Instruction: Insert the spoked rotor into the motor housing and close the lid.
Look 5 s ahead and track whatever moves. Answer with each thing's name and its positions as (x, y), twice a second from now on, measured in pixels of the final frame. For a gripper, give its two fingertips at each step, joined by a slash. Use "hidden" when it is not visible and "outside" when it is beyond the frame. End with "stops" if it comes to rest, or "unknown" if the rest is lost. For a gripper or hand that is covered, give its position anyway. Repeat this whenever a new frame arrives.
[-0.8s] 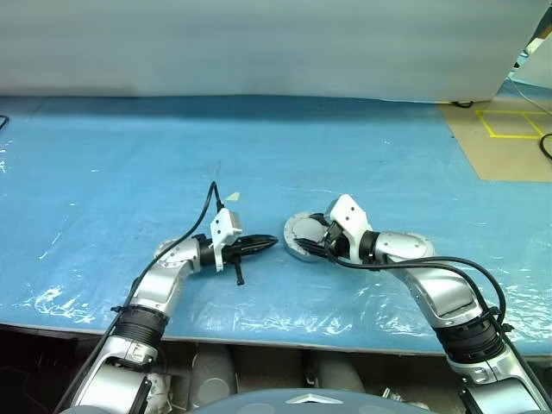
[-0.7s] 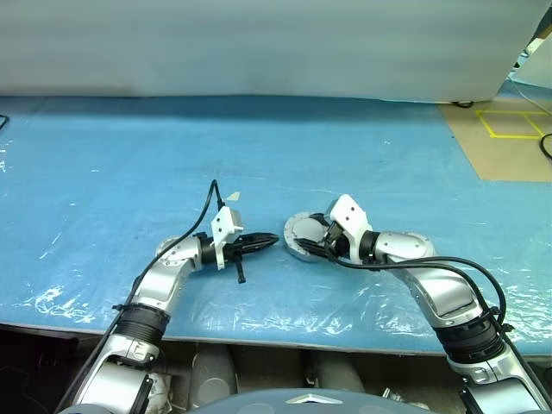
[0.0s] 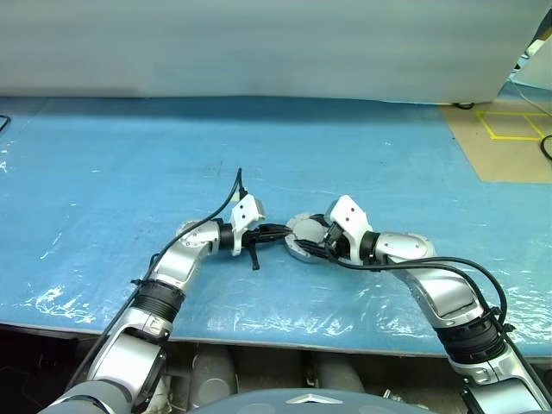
round silver motor housing with lid: (308, 237) (310, 237) (310, 238) (310, 238) (310, 238) (305, 237) (302, 229) (301, 203) (300, 176) (280, 194) (273, 192)
left gripper: (292, 230)/(291, 228) (293, 230)/(291, 228) (294, 230)/(292, 228) (294, 230)/(292, 227) (293, 229)/(292, 227) (291, 225)/(289, 222) (288, 215)/(286, 213) (280, 198)/(278, 200) (273, 182)/(270, 187) (285, 185)/(279, 192) (283, 185)/(278, 192)
right gripper: (294, 241)/(309, 216) (291, 237)/(309, 209) (301, 231)/(323, 209) (310, 233)/(328, 224) (312, 238)/(317, 244) (313, 245)/(317, 250) (312, 242)/(316, 247) (309, 218)/(313, 223) (307, 193)/(310, 199) (291, 211)/(296, 217) (285, 209)/(290, 215)

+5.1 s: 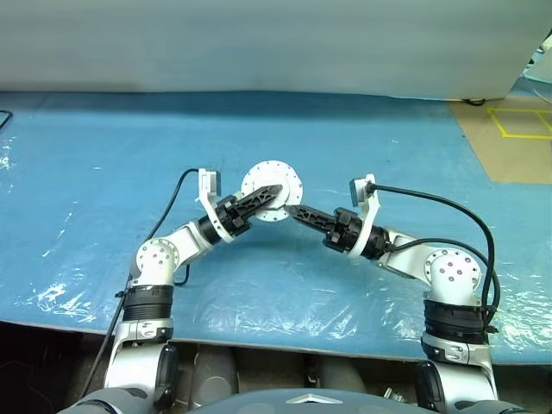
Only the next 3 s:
round silver motor housing with lid: (272, 191) (272, 179) (239, 166) (190, 171) (175, 173) (171, 174) (165, 176)
left gripper: (282, 185)/(278, 191) (281, 174)/(277, 181) (247, 158)/(245, 166) (196, 160)/(194, 171) (179, 158)/(177, 173) (144, 149)/(127, 169) (242, 179)/(220, 165)
right gripper: (285, 207)/(290, 214) (287, 192)/(293, 198) (294, 171)/(299, 180) (292, 162)/(297, 173) (287, 162)/(292, 173) (282, 168)/(295, 166) (287, 194)/(308, 176)

